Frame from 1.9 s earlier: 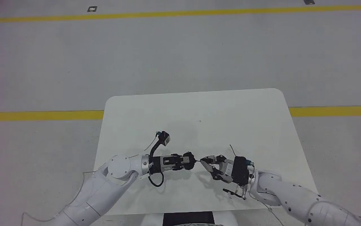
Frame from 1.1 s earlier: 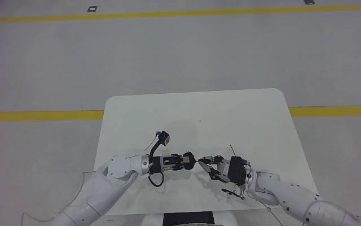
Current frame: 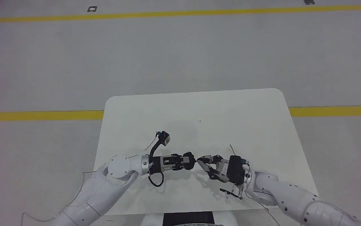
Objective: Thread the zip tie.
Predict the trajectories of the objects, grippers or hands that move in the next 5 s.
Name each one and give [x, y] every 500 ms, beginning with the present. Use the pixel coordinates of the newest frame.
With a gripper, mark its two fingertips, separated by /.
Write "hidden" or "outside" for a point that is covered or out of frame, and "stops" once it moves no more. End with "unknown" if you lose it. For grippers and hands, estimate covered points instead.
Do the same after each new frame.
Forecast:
thin black zip tie: [197, 160] [197, 161] [198, 160] [199, 160] [199, 159] [198, 156] [196, 152] [197, 151] [195, 146] [195, 145] [196, 143]
left gripper: [196, 161]/[195, 161] [196, 161]/[195, 161] [196, 161]/[195, 161] [196, 161]/[195, 161] [197, 161]/[196, 161] [196, 158]/[195, 159] [195, 155]/[194, 156] [196, 154]/[195, 155] [195, 152]/[194, 152] [196, 150]/[195, 151] [197, 149]/[196, 150]
right gripper: [197, 161]/[197, 159] [197, 161]/[197, 160] [197, 164]/[199, 157] [199, 176]/[209, 147] [204, 179]/[216, 148] [207, 177]/[218, 147] [209, 173]/[222, 144] [205, 171]/[223, 143] [206, 168]/[227, 141] [205, 164]/[227, 137] [206, 161]/[228, 133]

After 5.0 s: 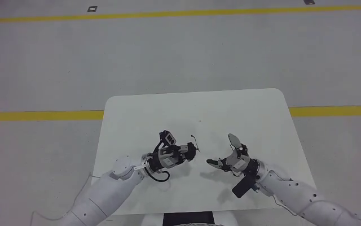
right gripper: [206, 161]/[228, 133] [201, 160]/[222, 133] [198, 153]/[206, 140] [197, 149]/[201, 142] [196, 147]/[199, 142] [196, 147]/[198, 143] [196, 146]/[197, 144] [195, 149]/[200, 141] [194, 150]/[201, 140] [195, 148]/[199, 142] [196, 147]/[198, 144]

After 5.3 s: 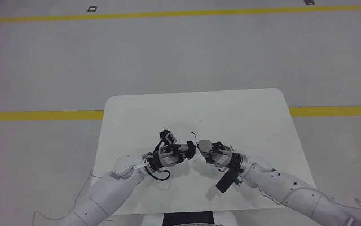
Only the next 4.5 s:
thin black zip tie: [196, 141] [197, 145] [197, 147] [197, 149] [197, 149] [197, 149] [196, 149] [196, 149] [194, 150] [189, 152]
left gripper: [197, 147]/[196, 148] [197, 147]/[196, 148] [197, 147]/[196, 148] [197, 147]/[196, 148] [197, 147]/[196, 148] [197, 147]/[196, 148] [197, 147]/[196, 148] [197, 147]/[196, 148] [195, 148]/[193, 148] [189, 148]/[188, 149]
right gripper: [197, 146]/[197, 145] [198, 147]/[198, 146] [198, 149]/[198, 148] [198, 150]/[198, 149] [198, 150]/[199, 148] [206, 149]/[219, 133] [221, 144]/[248, 121] [241, 134]/[271, 114] [256, 127]/[286, 109] [262, 124]/[291, 107]

